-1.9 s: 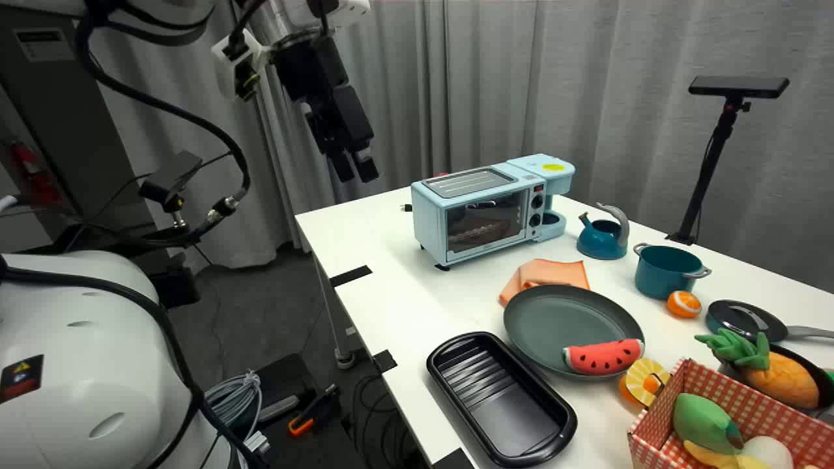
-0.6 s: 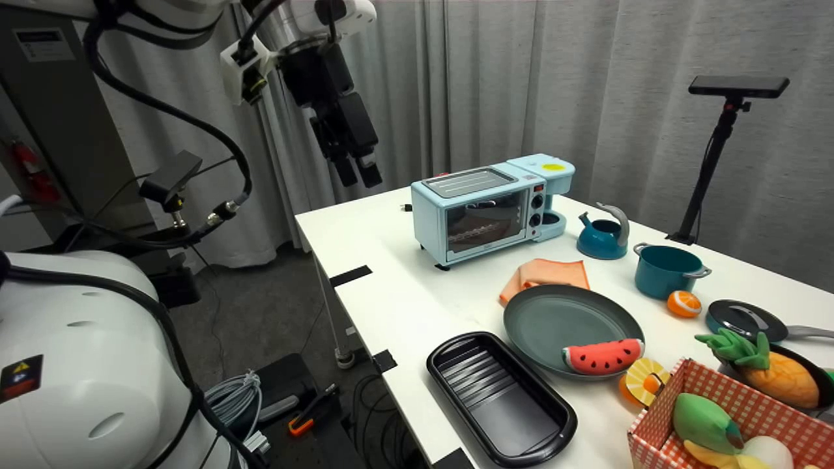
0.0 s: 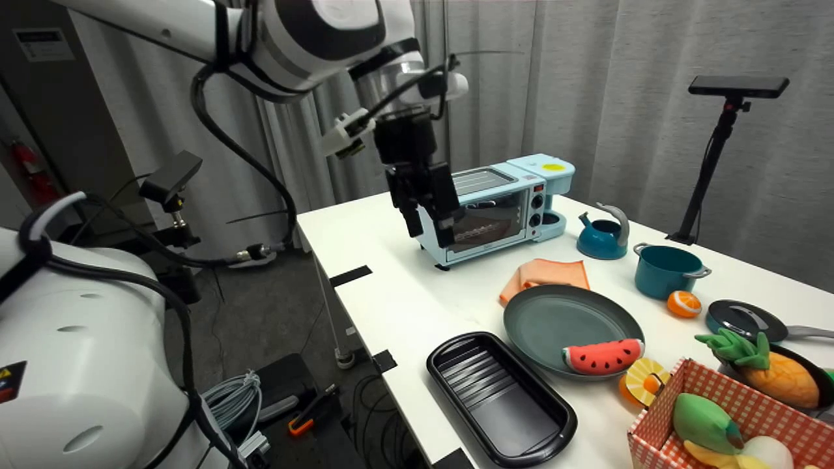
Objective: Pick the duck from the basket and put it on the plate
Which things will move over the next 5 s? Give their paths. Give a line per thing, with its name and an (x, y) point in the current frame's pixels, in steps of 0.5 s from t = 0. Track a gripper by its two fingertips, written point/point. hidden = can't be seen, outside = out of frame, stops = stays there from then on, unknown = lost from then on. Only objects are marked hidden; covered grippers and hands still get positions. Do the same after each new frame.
green plush fruit: (706, 423) (706, 423) (706, 423) (706, 423) (706, 423) (706, 423) (706, 423) (706, 423) (719, 433) (728, 440) (736, 441)
gripper: (445, 243)/(417, 234) (516, 303)/(481, 283) (596, 339)/(552, 312) (683, 389)/(628, 350) (741, 432)/(677, 381) (726, 439)/(670, 389) outside/(694, 421) outside/(700, 436) outside/(731, 464) outside outside

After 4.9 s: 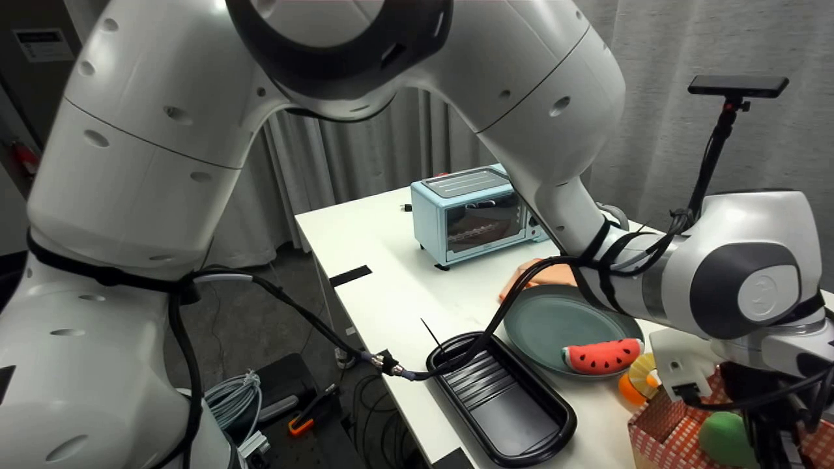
yellow and white plush banana: hidden (824, 461) (820, 379) (773, 285) (668, 243) (601, 248) (565, 268) (553, 292) (541, 317) (538, 323) (538, 323)
green plush fruit: (734, 440) (751, 448) stops
gripper: outside outside/(826, 467) outside (747, 285)/(745, 282) (635, 243)/(635, 240) (569, 249)/(569, 247) (544, 267)/(542, 259) (557, 279)/(550, 255) (588, 292)/(578, 262) stops

